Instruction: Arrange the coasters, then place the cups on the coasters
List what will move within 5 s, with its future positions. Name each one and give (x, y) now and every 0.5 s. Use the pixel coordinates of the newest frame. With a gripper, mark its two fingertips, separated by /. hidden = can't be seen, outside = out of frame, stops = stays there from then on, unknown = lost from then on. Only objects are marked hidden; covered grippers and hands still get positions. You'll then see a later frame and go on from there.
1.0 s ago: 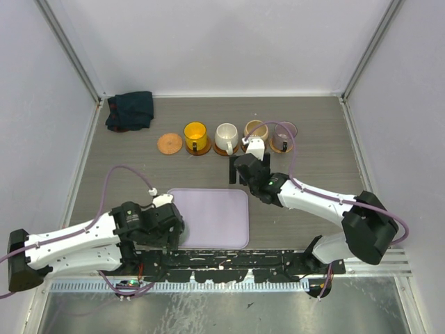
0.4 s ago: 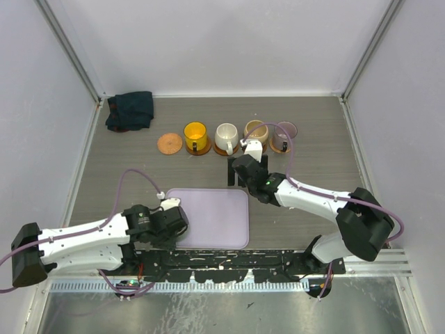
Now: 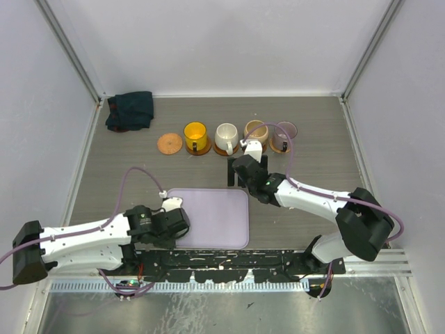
grey-green mug: hidden (189, 201) hidden hidden (168, 136) stops
robot's left gripper: (169, 243)/(173, 244) (175, 223)/(179, 224) (162, 192)/(166, 193) (163, 161)/(167, 161) (166, 149)/(169, 149) (163, 150)/(166, 150) (164, 151)/(167, 151) (164, 152)/(167, 152) (164, 152)/(167, 152) (163, 152)/(169, 152) (159, 151)/(173, 150)
robot's right gripper: (232, 175)/(253, 173) (234, 176)/(255, 175) (253, 169)/(275, 172) (257, 173)/(279, 175) (258, 175)/(279, 177) (256, 176)/(278, 178) (255, 177)/(277, 179) (254, 178)/(276, 180) (252, 180)/(273, 181) stops

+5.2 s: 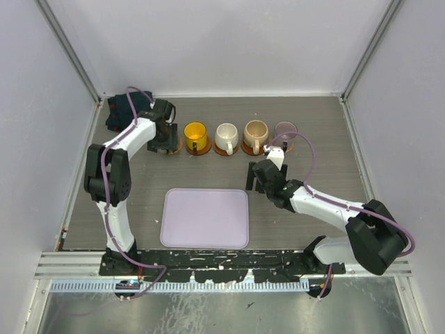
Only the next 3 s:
robot's left gripper: (158, 151)/(173, 151) (148, 140)/(168, 138) (132, 148)/(156, 145) (117, 149)/(144, 141) (96, 159)/(122, 143) (89, 163)/(112, 144) (84, 167)/(107, 146)
robot's right gripper: (250, 181)/(271, 182) (250, 181)/(271, 182) (265, 165)/(289, 170) (319, 156)/(340, 173) (340, 157)/(358, 178) (335, 157)/(355, 179) (335, 158)/(355, 179)

